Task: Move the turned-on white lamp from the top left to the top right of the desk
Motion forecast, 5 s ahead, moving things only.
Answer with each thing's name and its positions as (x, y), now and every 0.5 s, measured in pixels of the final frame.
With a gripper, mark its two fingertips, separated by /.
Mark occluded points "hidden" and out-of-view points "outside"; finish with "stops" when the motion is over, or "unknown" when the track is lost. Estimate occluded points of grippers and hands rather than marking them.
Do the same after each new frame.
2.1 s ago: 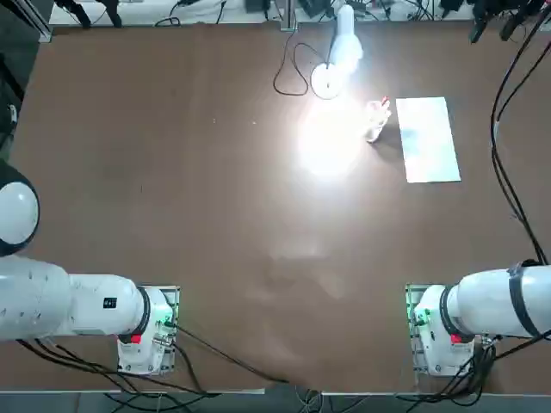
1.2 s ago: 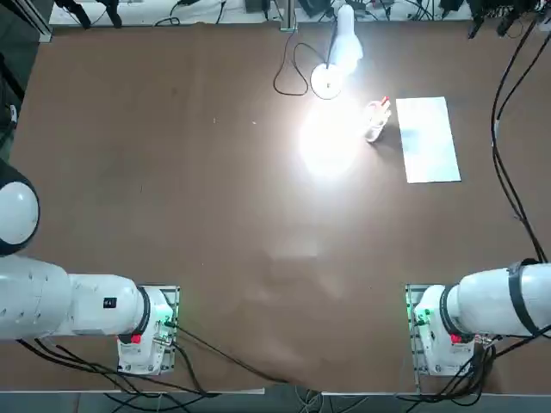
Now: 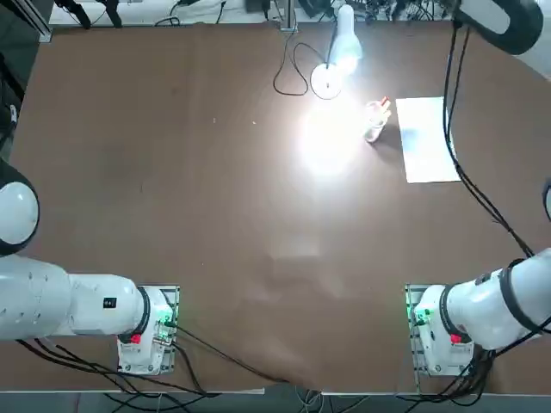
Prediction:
white desk lamp: (338, 54) (338, 54) (338, 54) (338, 54) (338, 54) (338, 54) (338, 50) (364, 25) (412, 19) (466, 21) (495, 25)
right gripper: (368, 24)/(393, 20) (327, 19)/(349, 23) (320, 18)/(341, 23) (321, 18)/(346, 22) (329, 21)/(352, 23) (335, 22)/(352, 23) (337, 17)/(352, 18) outside outside outside outside

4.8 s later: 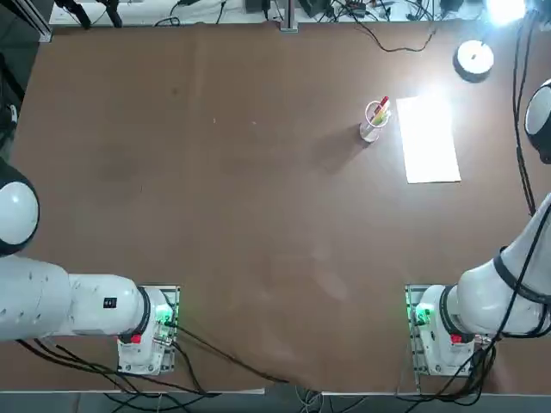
white desk lamp: (493, 22) (496, 28) (498, 34) (492, 37) (490, 34) (489, 38) (488, 47) (488, 46) (486, 49) (484, 51) (483, 54)
right gripper: outside outside outside outside outside outside (511, 4)/(527, 8) (511, 5)/(526, 9) (508, 9)/(523, 13) (505, 14)/(520, 19) (501, 19)/(519, 24)

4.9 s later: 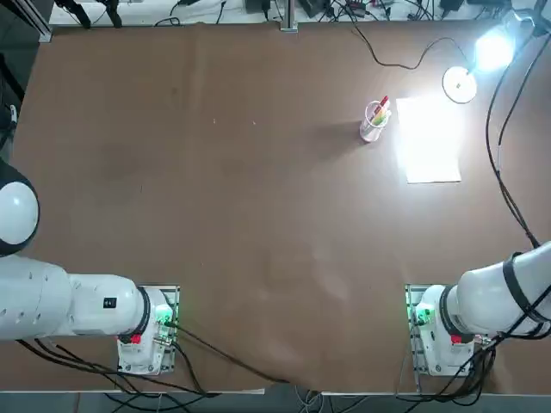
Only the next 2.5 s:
right gripper: (503, 19)/(518, 23) (497, 19)/(521, 26) outside outside (462, 32)/(497, 34) (447, 35)/(479, 33)

